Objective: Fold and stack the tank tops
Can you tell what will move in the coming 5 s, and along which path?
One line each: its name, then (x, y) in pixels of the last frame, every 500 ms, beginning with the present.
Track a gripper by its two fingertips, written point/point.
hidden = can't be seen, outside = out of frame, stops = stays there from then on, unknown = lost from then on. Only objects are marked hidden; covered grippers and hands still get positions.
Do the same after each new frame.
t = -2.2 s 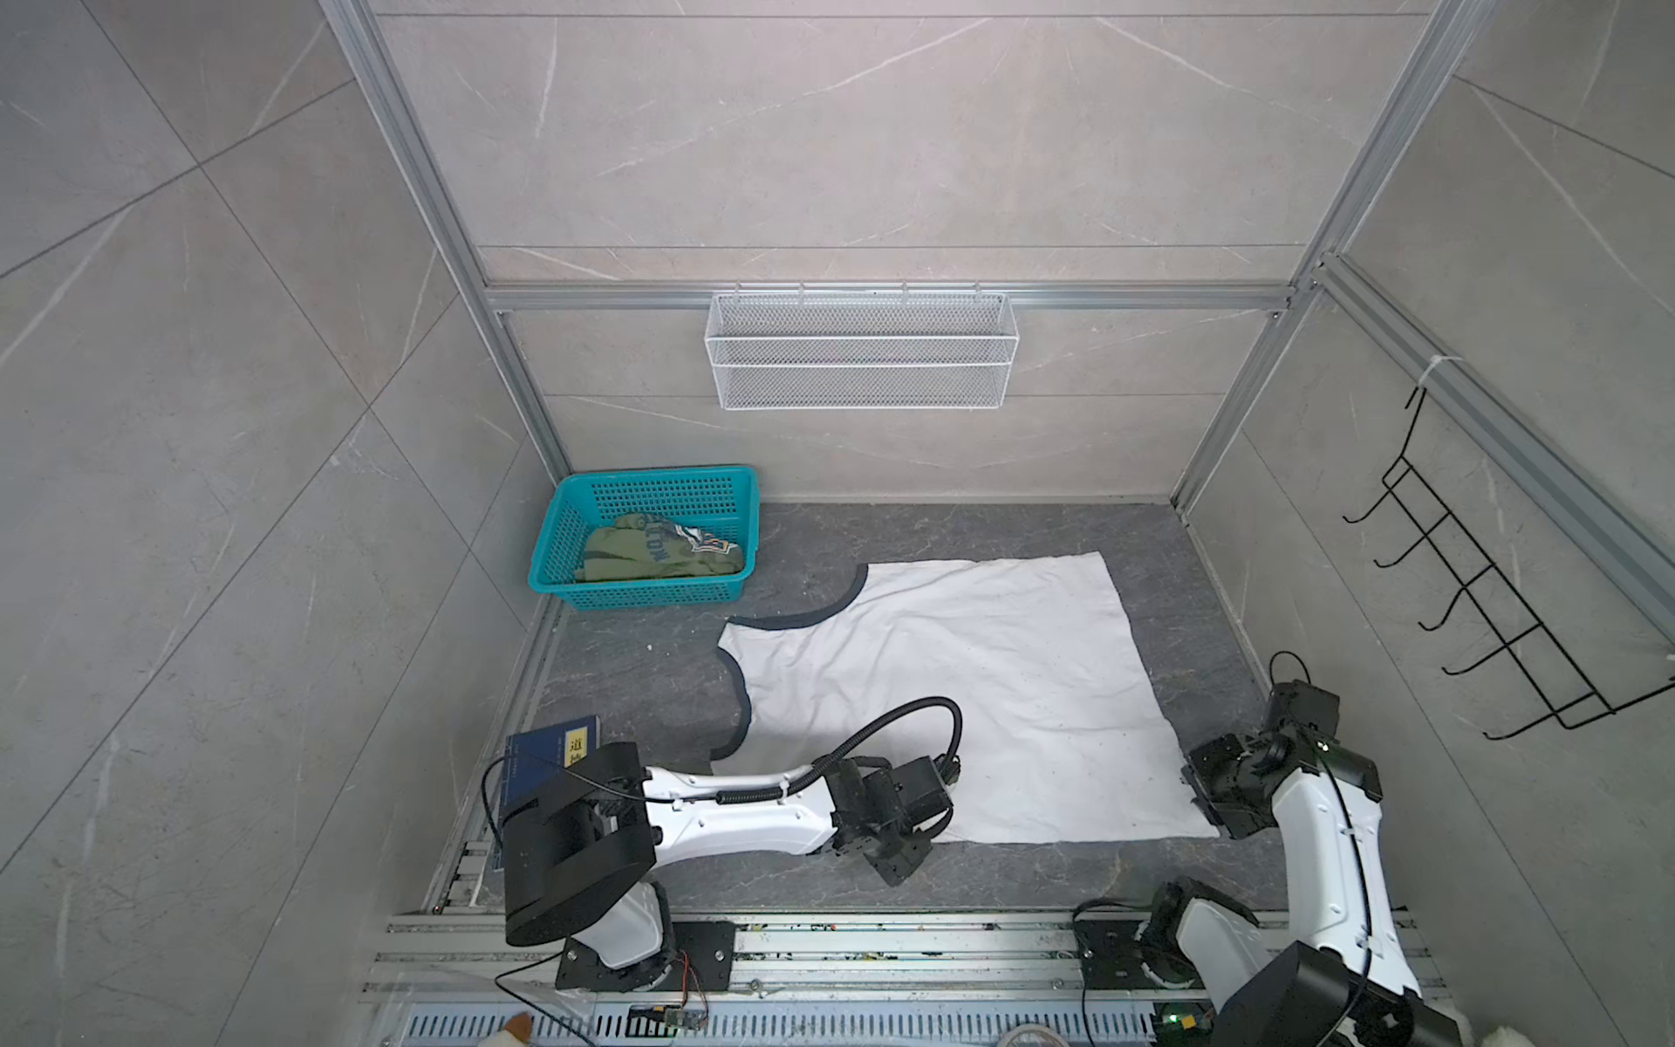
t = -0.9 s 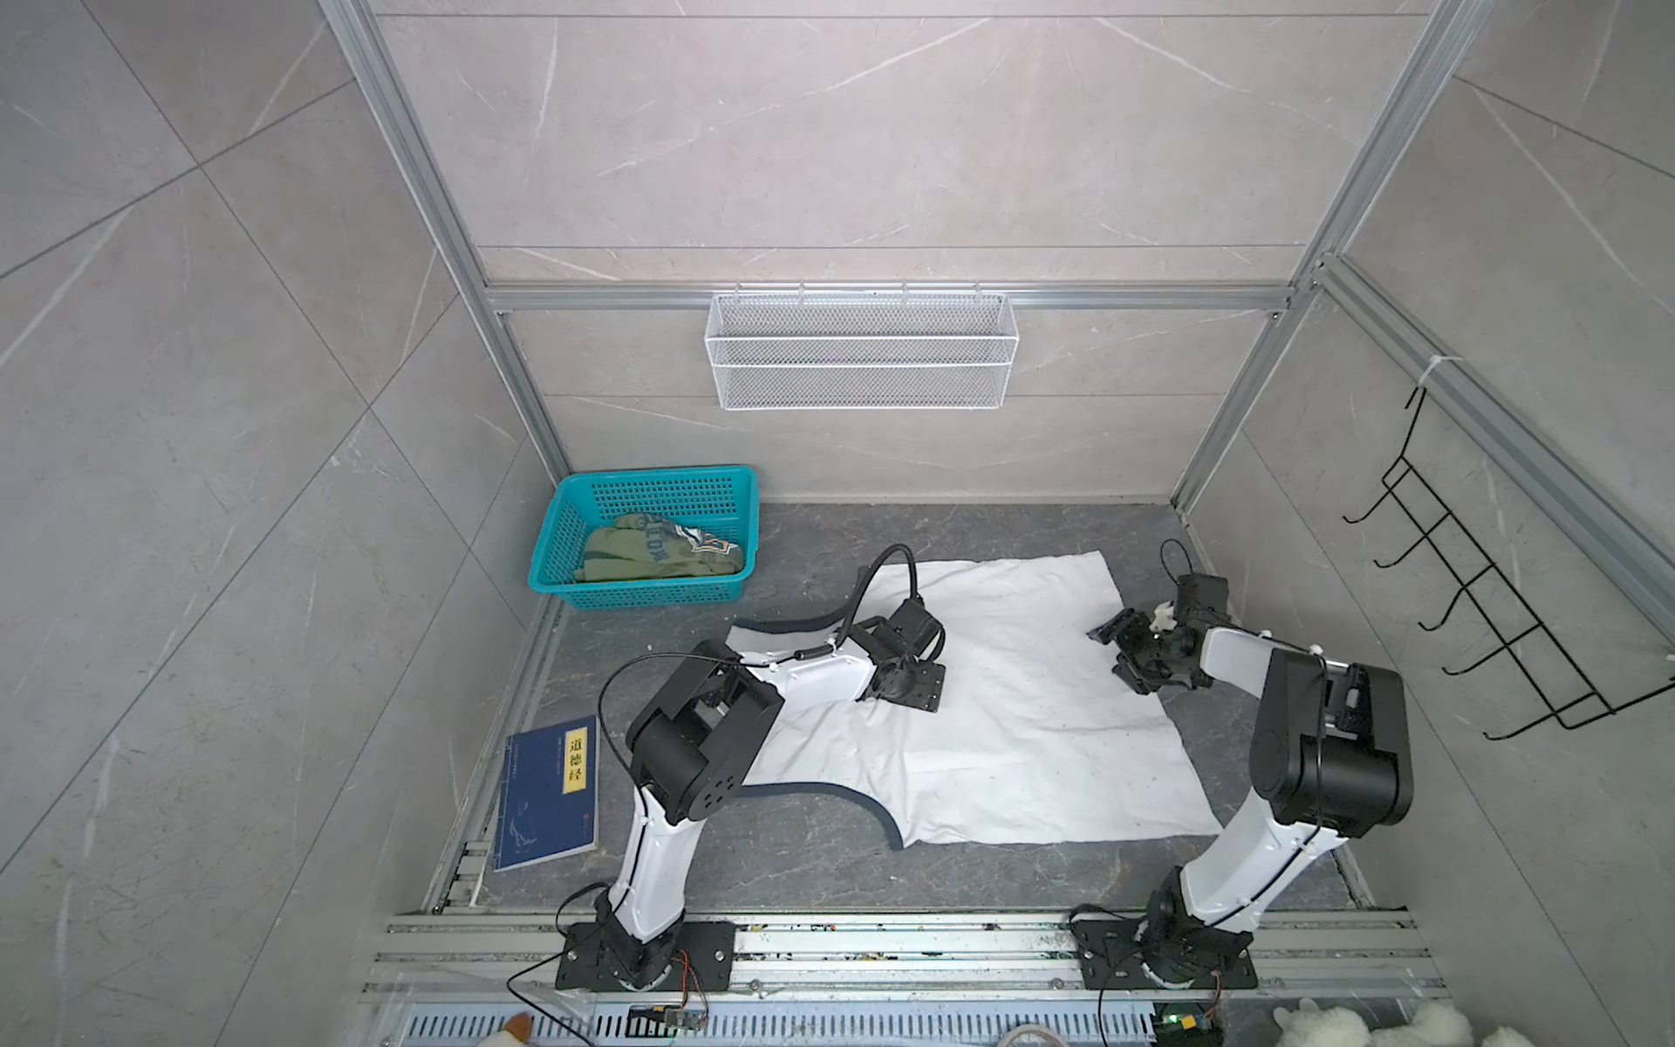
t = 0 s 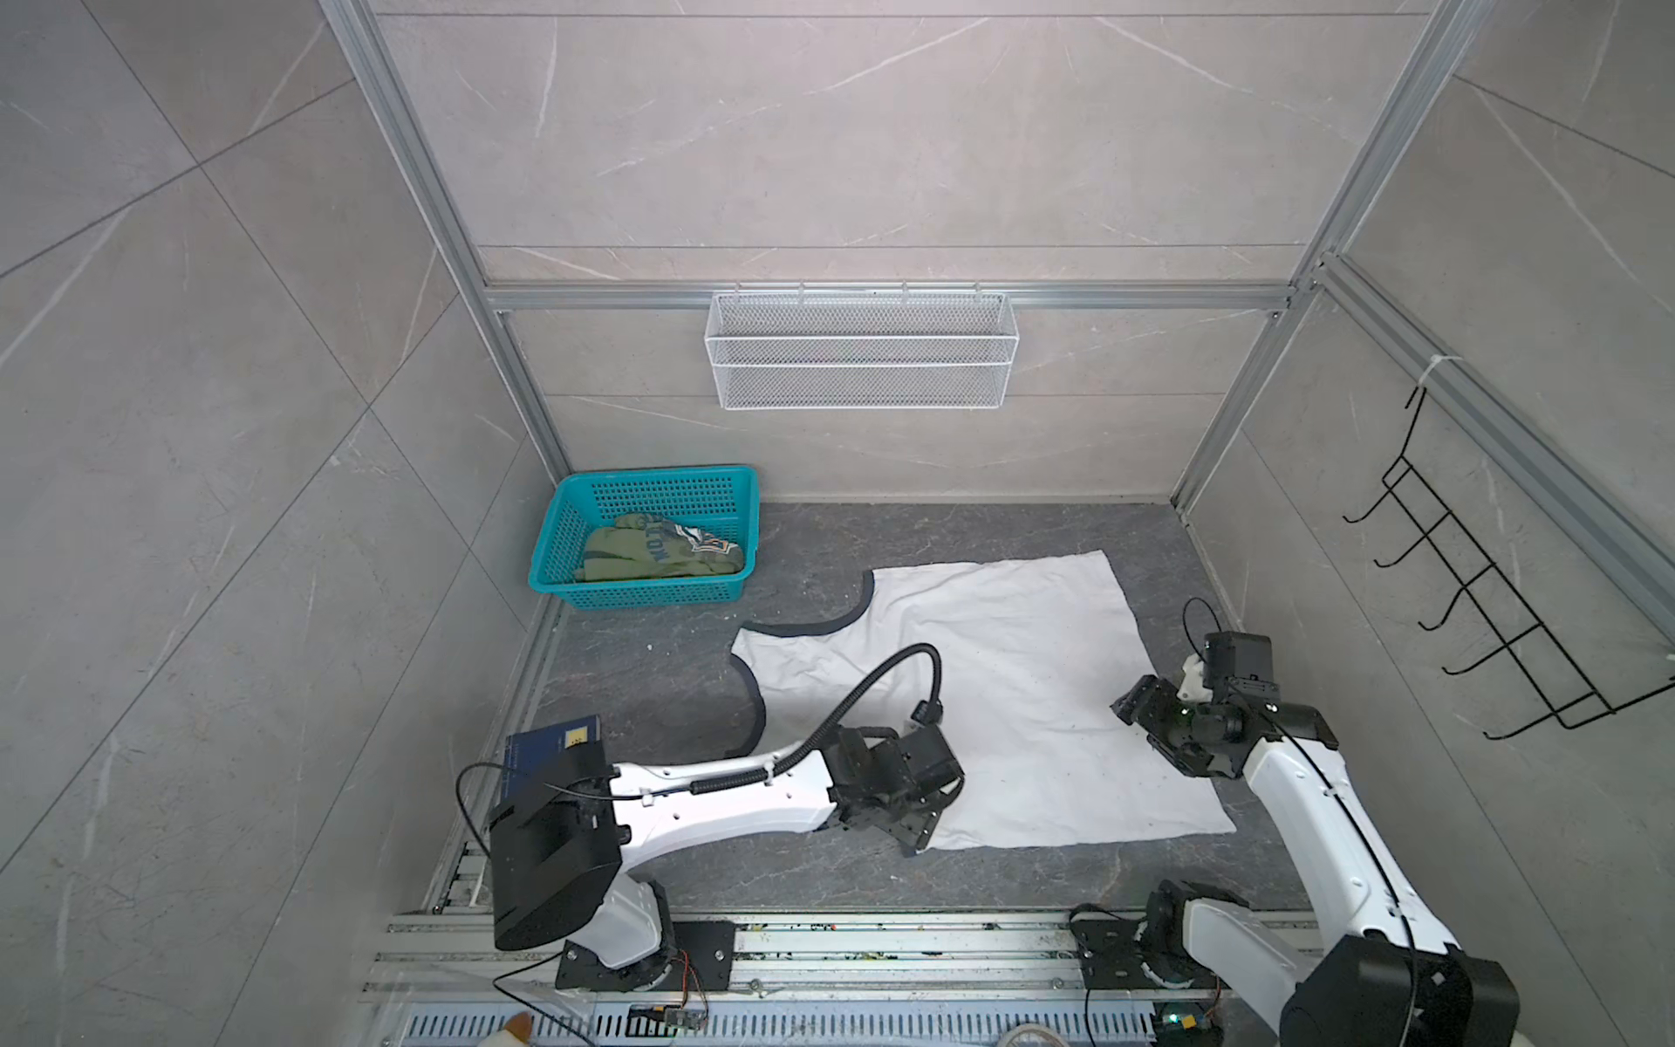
white tank top with navy trim: (984, 704) (984, 704) (984, 704) (984, 704) (984, 704) (981, 704) (978, 697) (971, 675) stops
robot's left gripper: (881, 787)/(929, 814) (902, 839)/(940, 876) (910, 835)/(940, 865) (914, 835)/(937, 859) (914, 833)/(933, 852) (922, 833)/(929, 839) (929, 831)/(931, 833) (933, 743)/(933, 745) (926, 718)/(927, 719) (913, 706)/(918, 711) (901, 684)/(917, 696)
robot's right gripper: (1116, 707)/(1154, 741) (1187, 753)/(1217, 798) (1200, 791)/(1223, 834) (1204, 808)/(1223, 843) (1204, 813)/(1214, 834) (1210, 814)/(1211, 815) (1221, 794)/(1222, 796) (1215, 730)/(1215, 732) (1184, 674)/(1185, 676) (1171, 658)/(1172, 659) (1159, 646)/(1165, 653)

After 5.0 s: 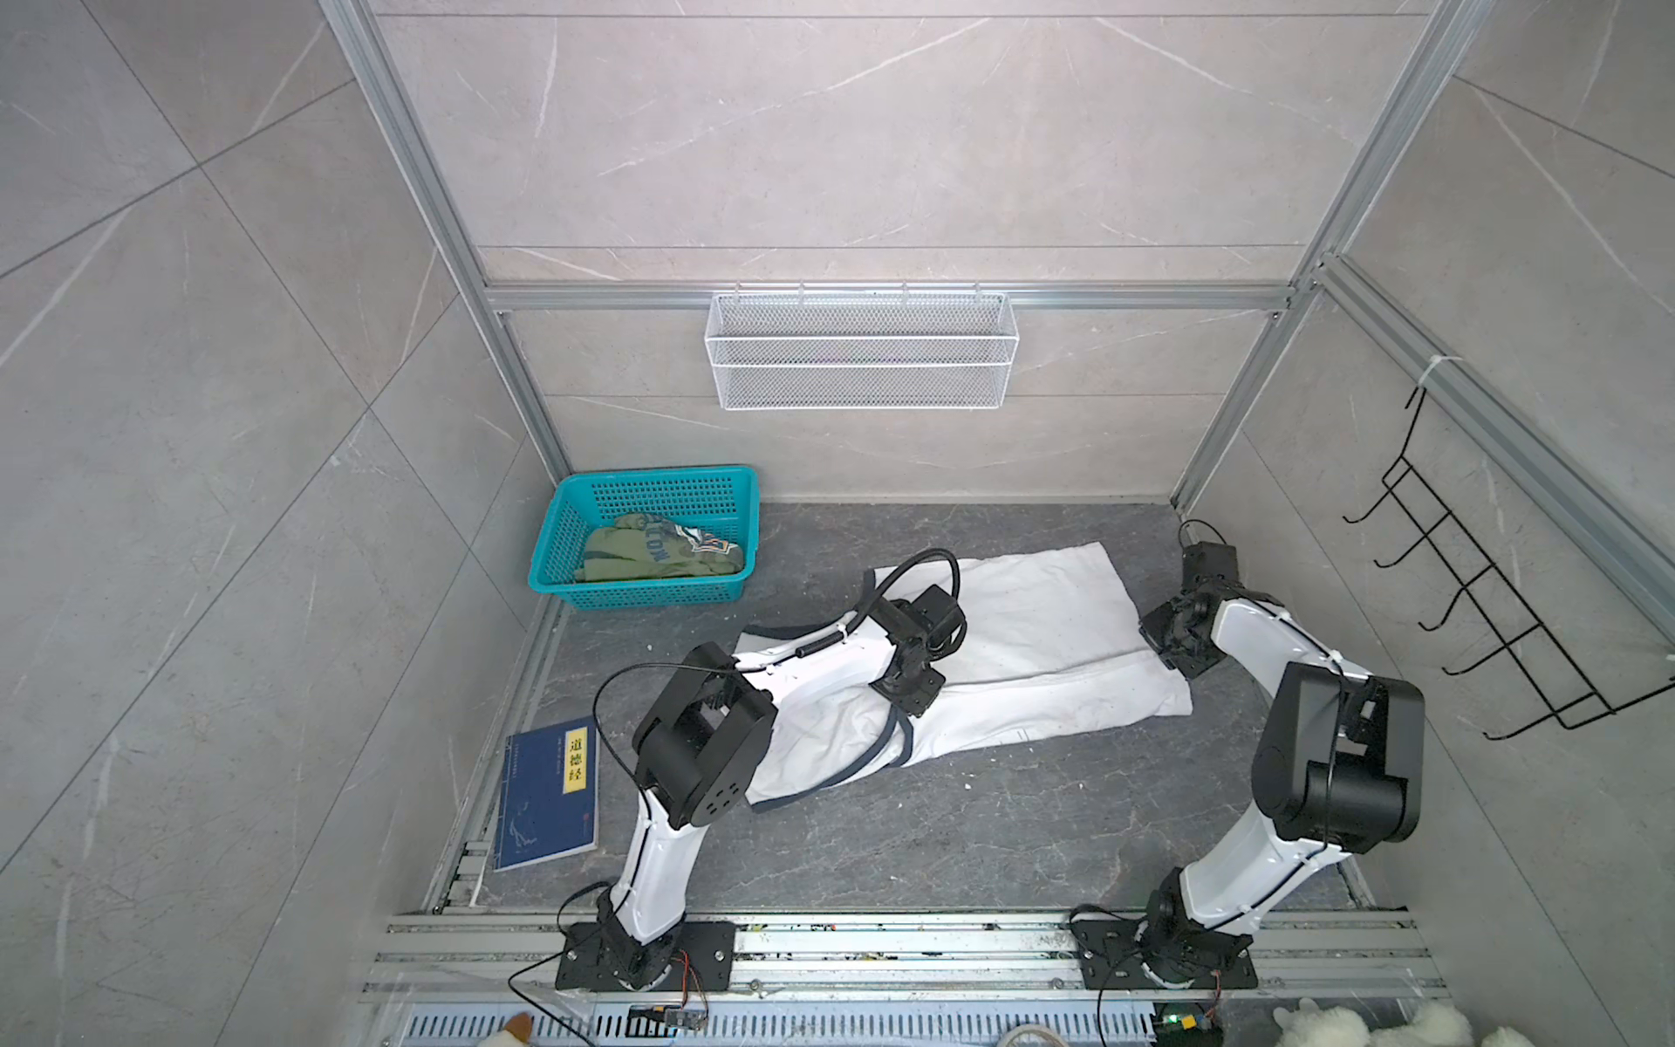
robot's left gripper: (902, 685)/(917, 696) (821, 700)/(862, 711) (729, 803)/(773, 791) (754, 803)/(777, 793) (762, 788)/(764, 787) (755, 724)/(756, 723) (744, 769)/(749, 765) (731, 781)/(755, 762) (737, 796)/(756, 781) (749, 785)/(751, 784) (748, 756)/(749, 755)
robot's right gripper: (1159, 646)/(1165, 653) (1162, 630)/(1187, 658) (1116, 654)/(1142, 678) (1109, 658)/(1135, 682) (1108, 659)/(1134, 683) (1061, 647)/(1087, 665) (893, 674)/(919, 668) (870, 695)/(897, 680) (884, 698)/(894, 692) (890, 693)/(891, 693) (884, 672)/(889, 669)

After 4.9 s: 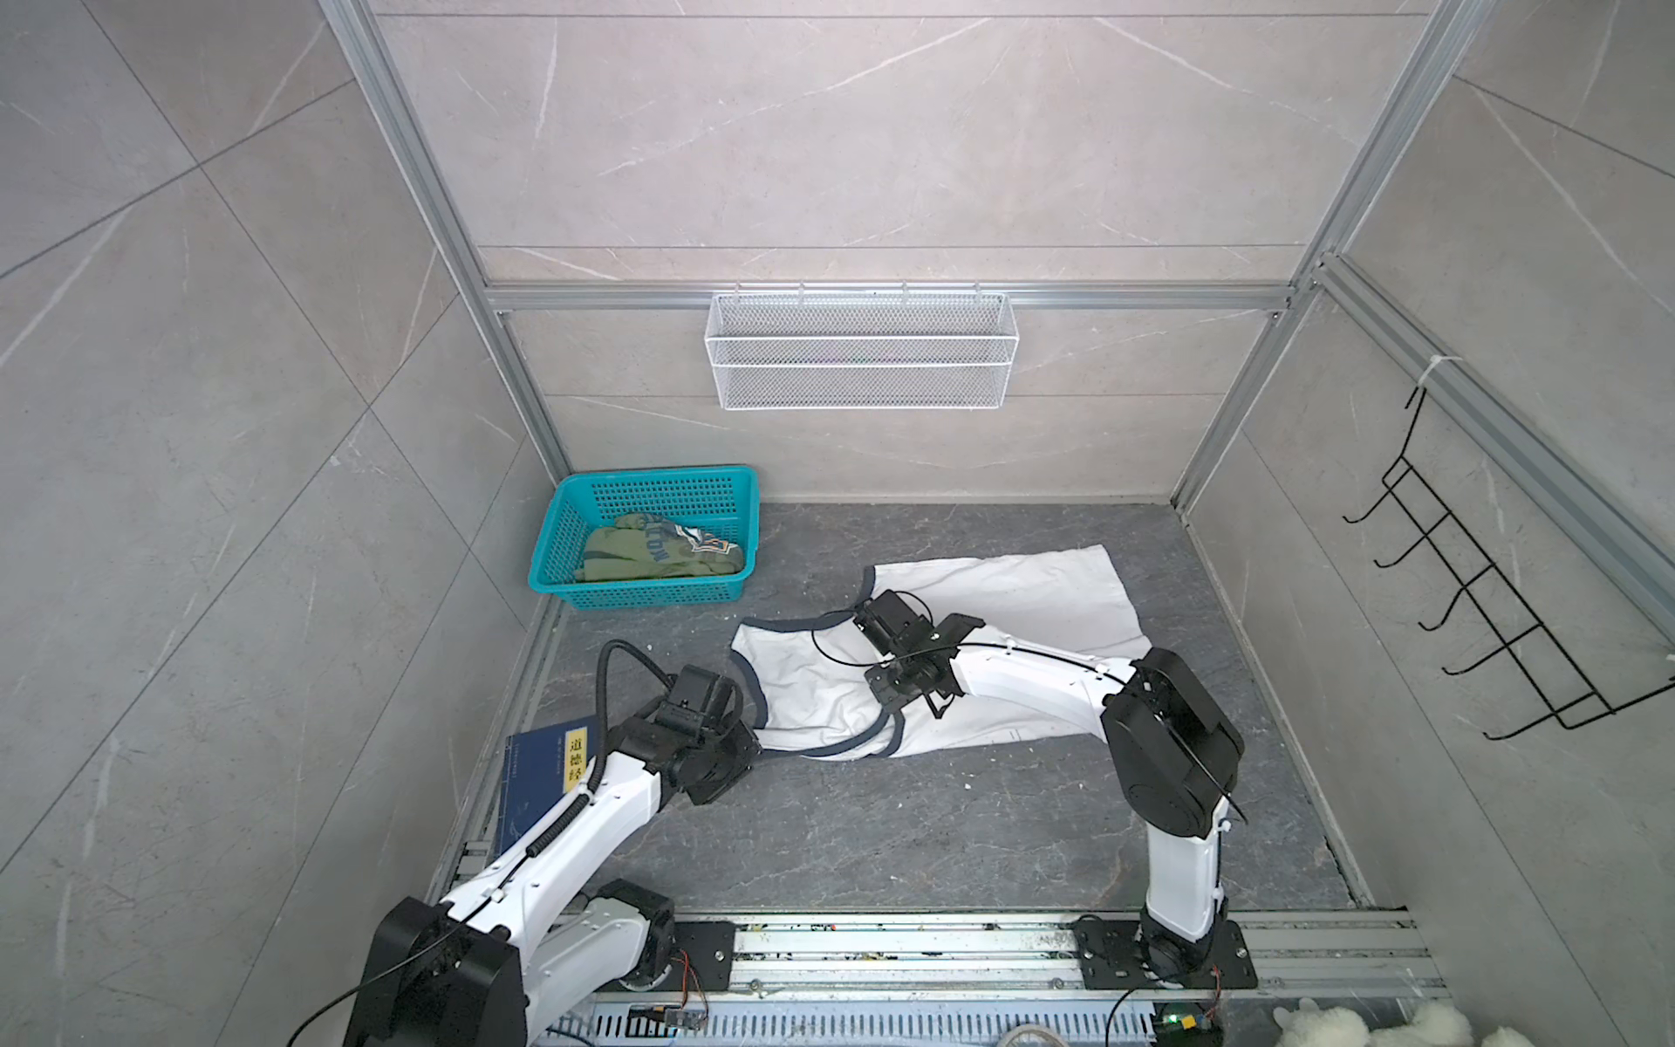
robot's left gripper: (748, 759)/(749, 758) (747, 760)/(748, 760) (750, 761)/(751, 760) (746, 778)/(747, 777) (733, 756)/(734, 755) (718, 744)/(718, 743) (691, 716)/(708, 690) (810, 714)/(839, 701) (826, 725)/(854, 713) (806, 734)/(832, 721) (811, 721)/(841, 708)
robot's right gripper: (892, 681)/(893, 680) (878, 689)/(894, 678) (889, 703)/(894, 699) (886, 659)/(887, 658) (867, 642)/(868, 642) (863, 649)/(864, 648) (862, 657)/(882, 640) (951, 655)/(983, 645) (1018, 655)/(1050, 660) (1056, 652)/(1083, 664) (1063, 629)/(1091, 643)

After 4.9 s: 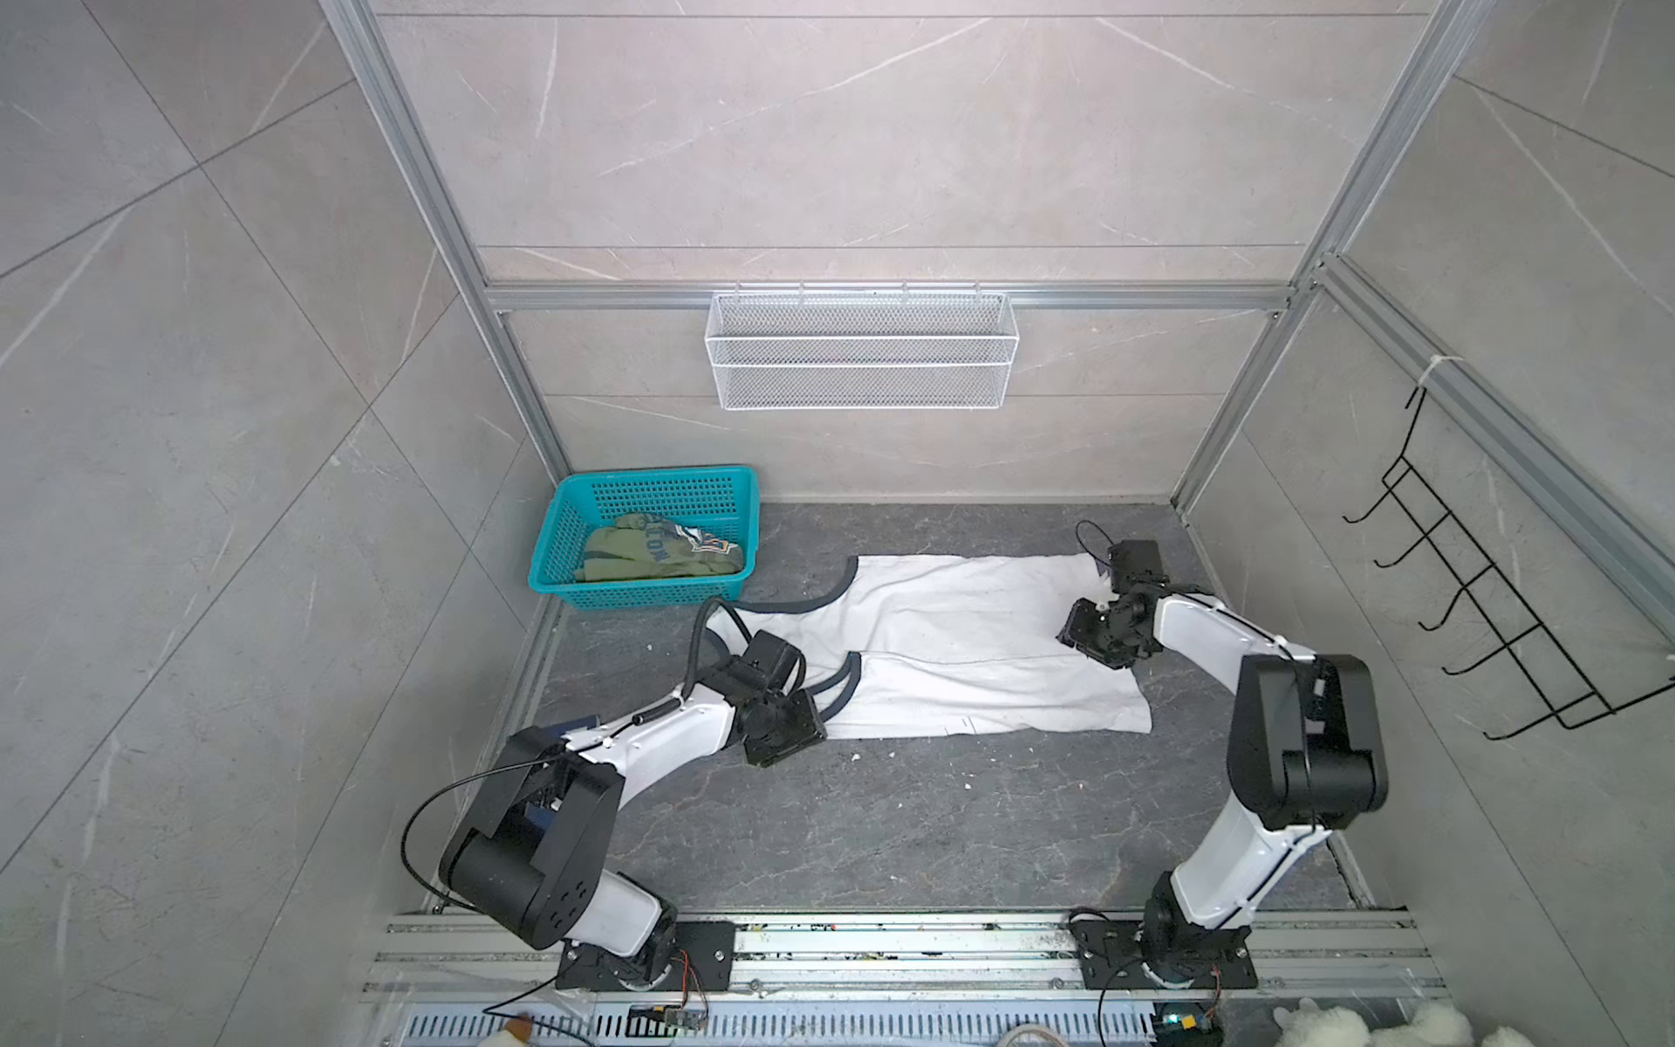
white tank top with navy trim: (945, 649) (945, 651) (947, 660) (953, 695) (955, 707) (955, 707) (955, 707) (955, 707) (955, 705) (958, 709) (960, 723)
robot's left gripper: (797, 746)/(826, 733) (878, 662)/(905, 649) (867, 684)/(895, 673) (895, 751)/(927, 745) (875, 621)/(908, 611) (852, 600)/(885, 593) (864, 602)/(884, 598) (878, 603)/(882, 602) (880, 603)/(882, 602) (885, 593)/(886, 592) (885, 639)/(887, 639)
robot's right gripper: (1060, 637)/(1086, 651) (1057, 652)/(1082, 668) (1080, 652)/(1099, 672) (1130, 698)/(1147, 723) (1117, 623)/(1141, 648) (1098, 594)/(1125, 616) (1098, 581)/(1126, 602) (1089, 585)/(1114, 599) (1099, 601)/(1100, 602) (1138, 584)/(1139, 584) (1154, 622)/(1155, 623)

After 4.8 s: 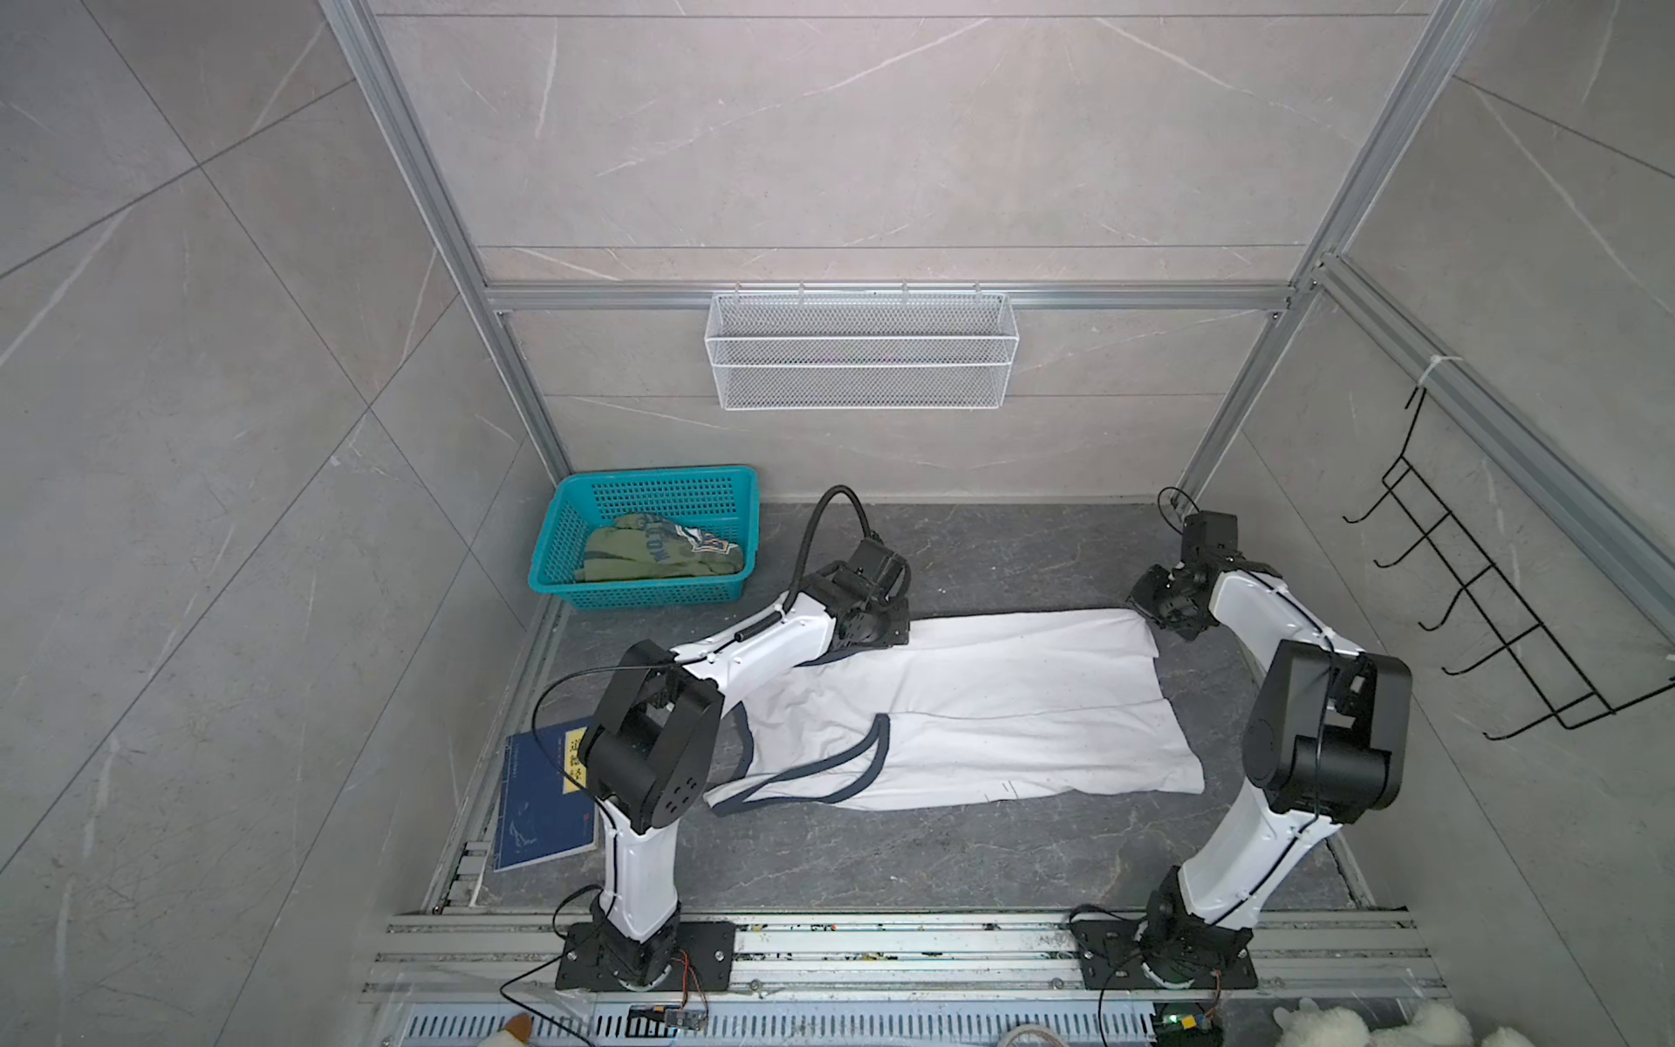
robot's left gripper: (890, 622)/(892, 622) (875, 663)/(877, 663) (883, 706)/(885, 706) (861, 729)/(888, 731) (875, 676)/(907, 676) (887, 740)/(919, 744) (887, 744)/(919, 747) (880, 747)/(921, 752) (717, 682)/(763, 662) (721, 688)/(762, 666) (743, 680)/(751, 675)
robot's right gripper: (1144, 610)/(1146, 612) (1160, 659)/(1161, 660) (1166, 678)/(1168, 680) (1173, 676)/(1195, 704) (1165, 659)/(1191, 690) (1151, 672)/(1178, 701) (1141, 677)/(1149, 687) (1150, 665)/(1160, 675) (1132, 636)/(1158, 657) (1073, 667)/(1100, 687) (1065, 683)/(1093, 702)

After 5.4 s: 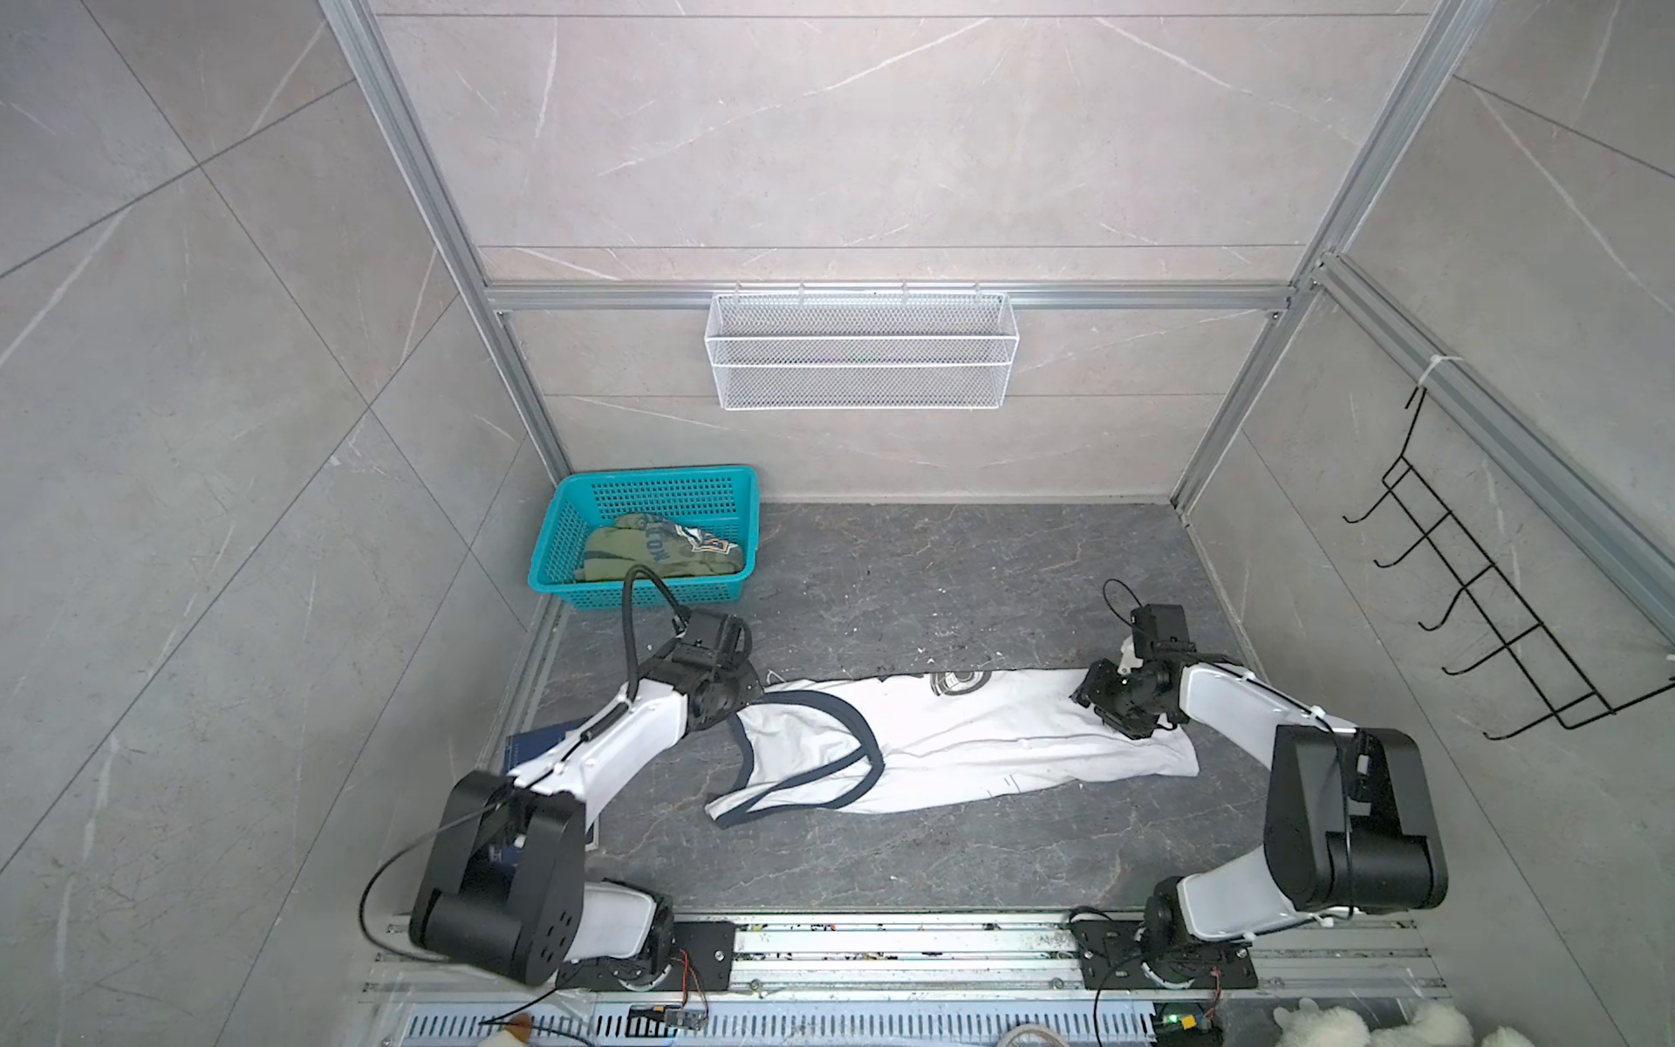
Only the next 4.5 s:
robot's left gripper: (735, 689)/(737, 688) (728, 729)/(730, 728) (726, 744)/(731, 741) (727, 729)/(732, 726) (728, 727)/(733, 724) (726, 727)/(732, 724) (716, 737)/(722, 733) (693, 746)/(721, 725) (788, 714)/(819, 702) (760, 720)/(788, 705)
robot's right gripper: (1073, 697)/(1102, 717) (1079, 693)/(1107, 715) (1023, 681)/(1053, 693) (870, 761)/(903, 746) (866, 766)/(890, 752) (884, 756)/(886, 754) (888, 794)/(890, 792) (889, 770)/(924, 752) (1039, 681)/(1075, 693) (1077, 680)/(1103, 702)

